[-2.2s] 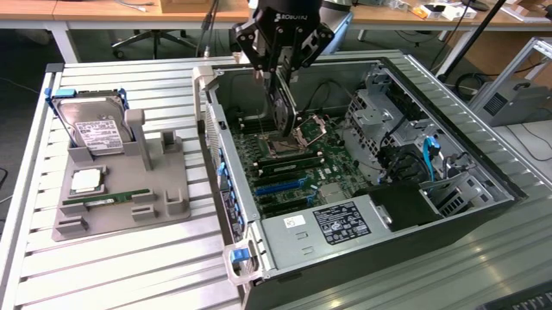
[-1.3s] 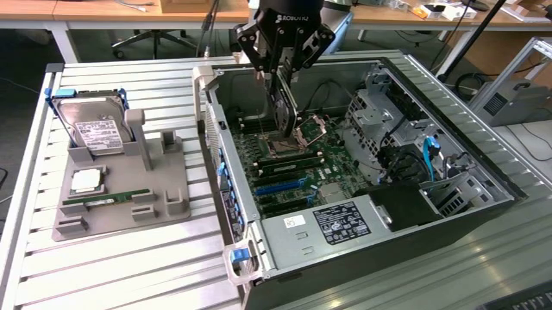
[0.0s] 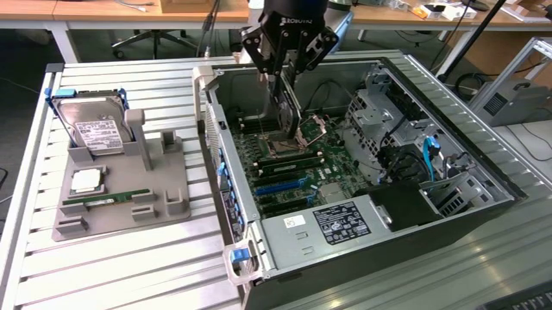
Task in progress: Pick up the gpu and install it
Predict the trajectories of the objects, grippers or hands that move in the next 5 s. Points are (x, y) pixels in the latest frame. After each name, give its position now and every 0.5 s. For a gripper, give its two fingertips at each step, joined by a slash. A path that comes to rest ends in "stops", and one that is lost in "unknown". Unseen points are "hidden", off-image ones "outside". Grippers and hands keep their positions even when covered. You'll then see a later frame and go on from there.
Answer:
graphics card: (285, 101) (286, 101) (288, 102) (291, 102) (293, 103) (296, 103) (299, 104) (302, 104) (305, 105) (309, 105) (313, 105)
gripper: (285, 90)/(275, 91) (287, 91)/(276, 92) (289, 92)/(278, 92) (290, 92)/(280, 93) (292, 93)/(281, 94) (298, 94)/(288, 95) (301, 95)/(291, 96) (304, 95)/(294, 96) (306, 96)/(296, 97) (310, 96)/(300, 97) (314, 97)/(304, 98)

